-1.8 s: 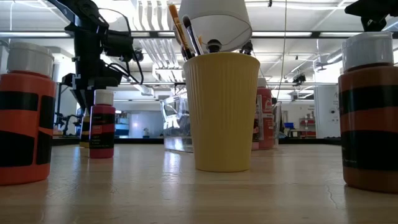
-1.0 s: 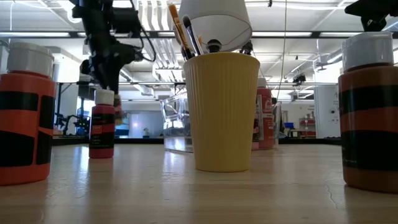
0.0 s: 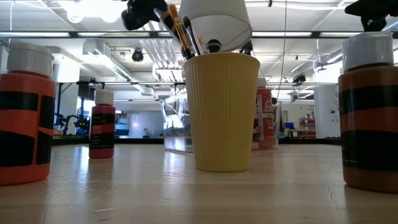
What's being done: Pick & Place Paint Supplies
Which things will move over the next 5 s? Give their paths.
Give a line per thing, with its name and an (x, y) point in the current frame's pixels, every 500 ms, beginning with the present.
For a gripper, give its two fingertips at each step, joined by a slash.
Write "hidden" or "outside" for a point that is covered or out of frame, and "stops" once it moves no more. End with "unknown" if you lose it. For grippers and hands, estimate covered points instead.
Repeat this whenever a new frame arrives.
robot's left gripper: (166, 21)/(167, 12) (199, 46)/(202, 40) (206, 81)/(210, 79) (208, 91)/(212, 91) (210, 99)/(215, 100) (210, 108)/(215, 109) (209, 112)/(215, 113) (208, 111)/(215, 112) (210, 102)/(218, 103) (205, 81)/(212, 80) (194, 46)/(196, 42)

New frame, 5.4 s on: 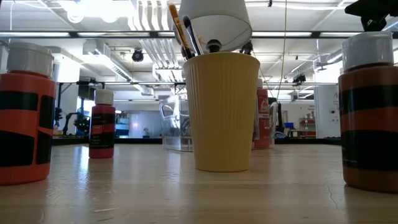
robot's left gripper: outside outside outside (51, 31)/(56, 24) (46, 45)/(50, 41) (42, 51)/(46, 48) (37, 61)/(39, 58) (42, 66)/(43, 63) (41, 65)/(41, 63) (39, 66)/(38, 63) (37, 65)/(36, 63)

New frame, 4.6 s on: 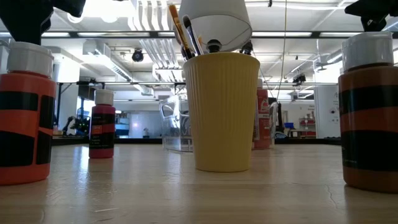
green paint bottle: hidden hidden (34, 98) (57, 78) (122, 36) (175, 20) (208, 62) hidden hidden hidden hidden
robot's left gripper: (39, 66)/(38, 63) (37, 65)/(36, 63) (36, 64)/(35, 62) (60, 41)/(60, 37) (109, 3)/outside outside (193, 35)/(197, 32) (205, 54)/(209, 51) (212, 70)/(215, 68) (219, 82)/(223, 80) (225, 86)/(229, 84)

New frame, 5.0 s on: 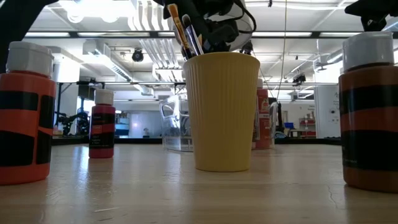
robot's left gripper: (225, 86)/(229, 84) (227, 85)/(231, 83) (227, 84)/(232, 82) (226, 80)/(232, 77) (219, 63)/(224, 58) (201, 38)/(204, 32) (155, 11)/(154, 0) outside (98, 12)/(99, 7) (95, 52)/(99, 53) (102, 80)/(108, 79)

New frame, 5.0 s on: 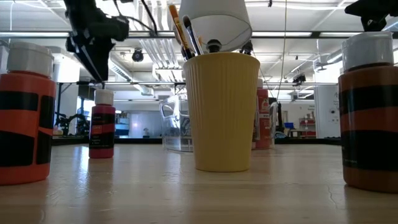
purple paint bottle: hidden hidden hidden hidden hidden hidden hidden hidden hidden (121, 87) (142, 67)
robot's left gripper: (102, 80)/(108, 79) (102, 95)/(108, 94) (106, 97)/(111, 96) (105, 105)/(111, 104) (106, 106)/(111, 105) (106, 111)/(111, 110) (106, 110)/(110, 110) (105, 111)/(109, 110) (109, 106)/(112, 106) (120, 76)/(124, 73) (144, 28)/(146, 19)

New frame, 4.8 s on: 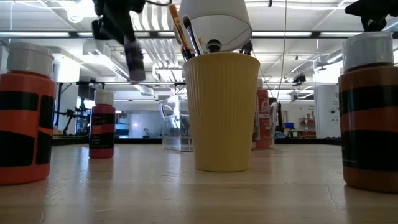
purple paint bottle: (134, 59) (154, 79) (174, 100) (188, 118) (191, 128) stops
robot's left gripper: (131, 47)/(134, 40) (167, 35)/(169, 27) (181, 79)/(184, 76) (180, 101)/(184, 100) (184, 111)/(187, 111) (186, 112)/(190, 112) (185, 112)/(190, 113) (179, 94)/(184, 94) (167, 79)/(170, 78) (148, 57)/(147, 51) outside

